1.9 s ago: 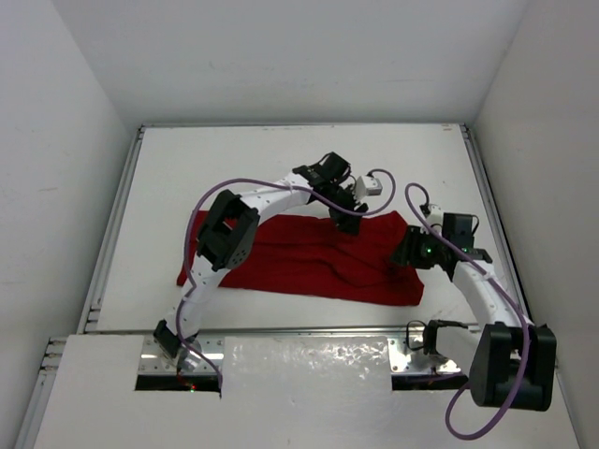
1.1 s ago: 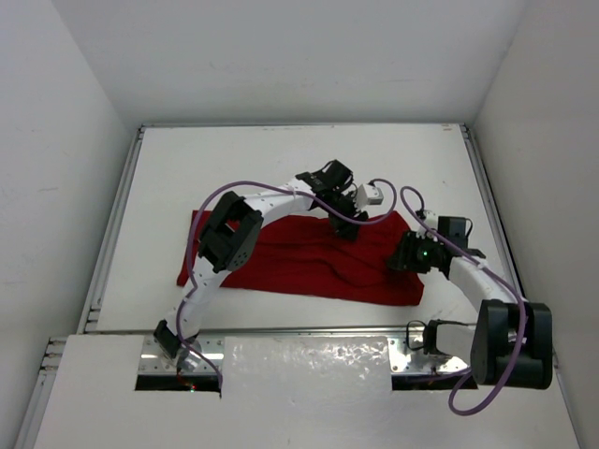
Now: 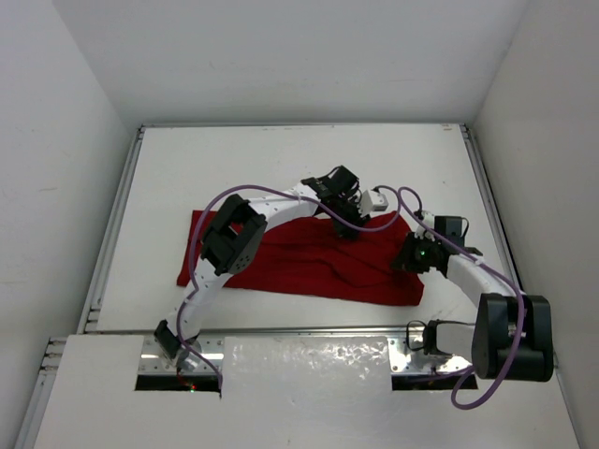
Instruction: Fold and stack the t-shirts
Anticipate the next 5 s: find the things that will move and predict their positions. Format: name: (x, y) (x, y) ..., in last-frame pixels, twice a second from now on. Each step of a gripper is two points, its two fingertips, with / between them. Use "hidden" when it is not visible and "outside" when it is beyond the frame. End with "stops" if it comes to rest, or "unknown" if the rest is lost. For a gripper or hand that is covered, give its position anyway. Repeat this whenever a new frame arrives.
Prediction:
robot's left gripper: (355, 234)/(356, 240) (355, 230)/(357, 237) (352, 232)/(355, 241) (356, 232)/(356, 235) (353, 236)/(354, 238) (342, 243)/(343, 245) (342, 227)/(343, 229) (339, 217)/(340, 219) (335, 225)/(336, 226) (333, 224)/(336, 226) (321, 220)/(328, 225)
robot's right gripper: (391, 265)/(391, 265) (391, 265)/(392, 265) (392, 264)/(392, 264) (392, 264)/(392, 264) (393, 263)/(393, 263) (391, 270)/(391, 270) (388, 243)/(388, 243) (389, 230)/(390, 230) (393, 215)/(405, 215) (383, 236)/(384, 236) (389, 254)/(390, 254)

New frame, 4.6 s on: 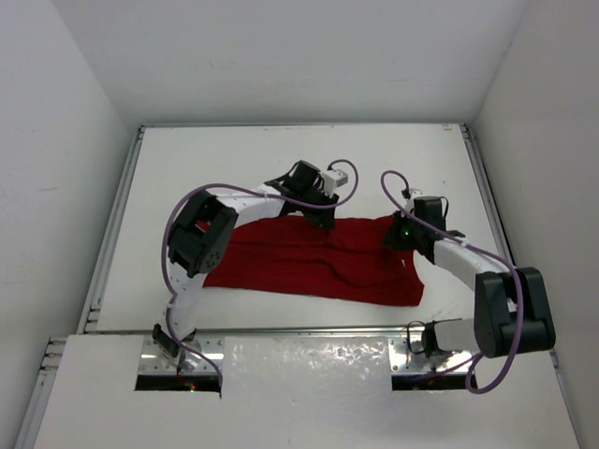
red t-shirt: (302, 257) (302, 256) (302, 256) (302, 256) (302, 251) (307, 236) (318, 217) stops
robot's left gripper: (331, 223)/(335, 227) (321, 219)/(327, 224) (206, 166)/(218, 169) (188, 212)/(201, 214) (185, 218)/(197, 220) (181, 206)/(194, 208) (198, 207)/(210, 210) (217, 210)/(228, 214) (218, 210)/(228, 214) (218, 203)/(229, 207) (219, 201)/(230, 205)
robot's right gripper: (384, 241)/(384, 241) (390, 253)/(392, 254) (409, 247)/(424, 252) (408, 284)/(418, 291) (414, 272)/(414, 272) (413, 217)/(413, 217) (404, 158)/(405, 158) (418, 146)/(430, 153) (415, 165)/(437, 182) (328, 262)/(348, 268) (284, 281)/(294, 285)

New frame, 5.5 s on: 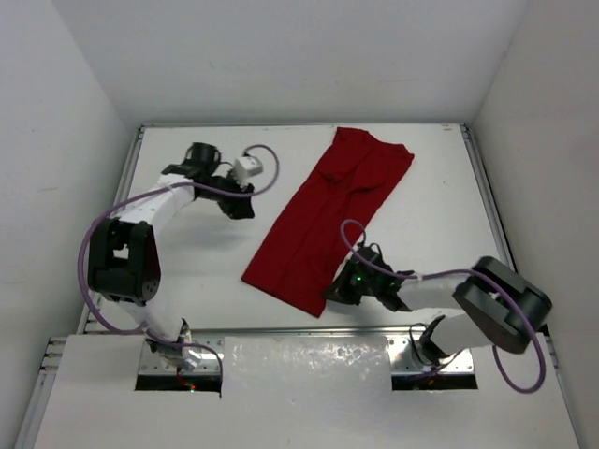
red t-shirt: (329, 220) (348, 230) (347, 232) (349, 232) (351, 217) (354, 202) (355, 197) stops
robot's left gripper: (251, 208)/(256, 216) (285, 286)/(273, 296) (293, 294)/(277, 302) (296, 302)/(294, 303) (308, 271)/(307, 273) (320, 204)/(320, 206) (331, 184)/(332, 186) (326, 181)/(327, 183) (314, 184)/(318, 189) (314, 184)/(318, 188) (307, 186)/(311, 190)
robot's right gripper: (324, 295)/(324, 295) (359, 309)/(359, 309) (363, 317)/(373, 320) (358, 323)/(358, 323) (368, 296)/(368, 296) (386, 229)/(386, 229) (391, 210)/(391, 210) (391, 211)/(391, 211) (408, 187)/(417, 191) (352, 220)/(352, 220) (347, 214)/(347, 214)

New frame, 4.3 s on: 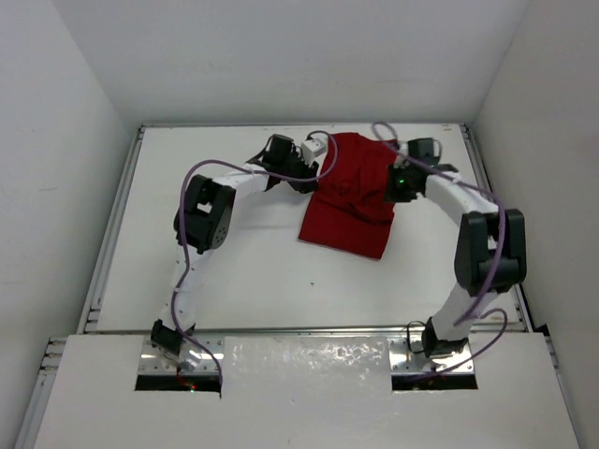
red t-shirt: (355, 195) (355, 195) (355, 195) (355, 195) (355, 195) (355, 195) (355, 195) (356, 200) (353, 218) (342, 240) (336, 244)
robot's left gripper: (314, 184)/(319, 188) (310, 183)/(315, 187) (307, 185)/(311, 189) (307, 182)/(311, 186) (308, 227)/(299, 238) (308, 240)/(299, 250) (313, 229)/(305, 239) (311, 234)/(310, 236) (302, 261)/(301, 263) (289, 271)/(288, 274) (292, 230)/(292, 233)
robot's right gripper: (386, 200)/(388, 200) (348, 230)/(348, 230) (350, 200)/(350, 200) (364, 171)/(364, 171) (379, 227)/(398, 229) (367, 250)/(382, 256) (367, 245)/(381, 251) (373, 252)/(373, 252) (376, 272)/(376, 272) (375, 293)/(375, 293) (371, 263)/(371, 263)

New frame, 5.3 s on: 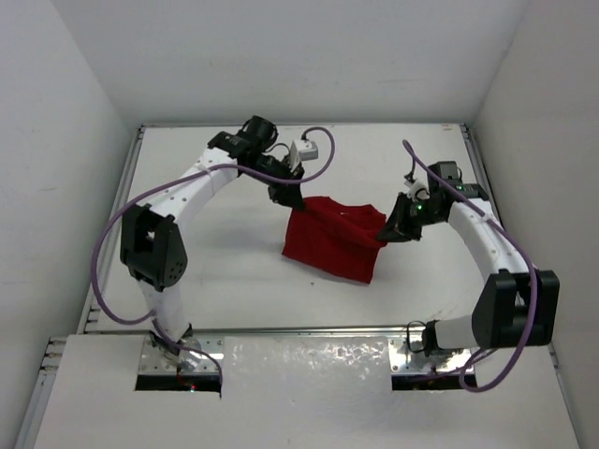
red t-shirt: (335, 239) (339, 231) (337, 224) (328, 215) (328, 215) (328, 215) (326, 214) (323, 211) (323, 210) stops
robot's left gripper: (303, 206)/(304, 207) (310, 190)/(311, 192) (307, 186)/(309, 187) (297, 184)/(299, 185) (298, 185)/(300, 186) (298, 186)/(299, 187) (292, 184)/(294, 185) (292, 186)/(294, 187) (293, 185)/(295, 186) (290, 183)/(291, 184) (273, 156)/(296, 161)
robot's right gripper: (377, 239)/(377, 239) (384, 219)/(384, 219) (380, 203)/(385, 207) (388, 177)/(393, 179) (361, 215)/(368, 216) (364, 229)/(366, 229) (374, 233)/(374, 233) (368, 208)/(376, 209) (355, 183)/(359, 184) (358, 176)/(358, 176) (360, 169)/(371, 171)

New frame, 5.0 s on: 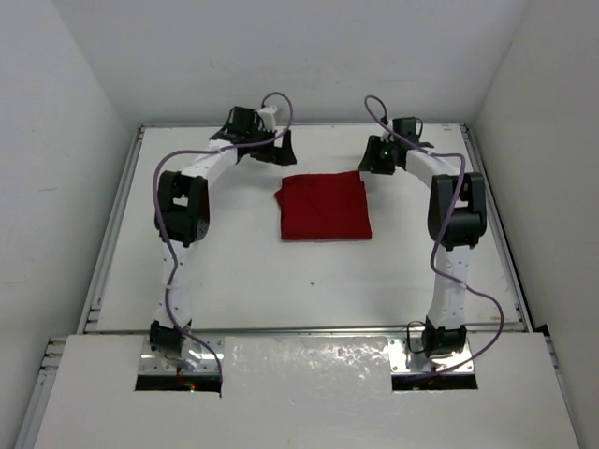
red t-shirt: (324, 206) (324, 206) (324, 206) (326, 205) (335, 200) stops
robot's left gripper: (273, 156)/(296, 161) (307, 167)/(309, 168) (301, 183)/(302, 184) (284, 168)/(286, 169) (284, 148)/(286, 149) (304, 203)/(306, 204) (298, 220)/(299, 221) stops
robot's right gripper: (360, 169)/(371, 171) (349, 162)/(349, 162) (346, 183)/(346, 183) (350, 184)/(350, 184) (359, 169)/(359, 169) (307, 154)/(307, 154) (295, 176)/(295, 176) (301, 162)/(301, 162) (330, 141)/(330, 141) (321, 194)/(321, 194) (331, 199)/(331, 199)

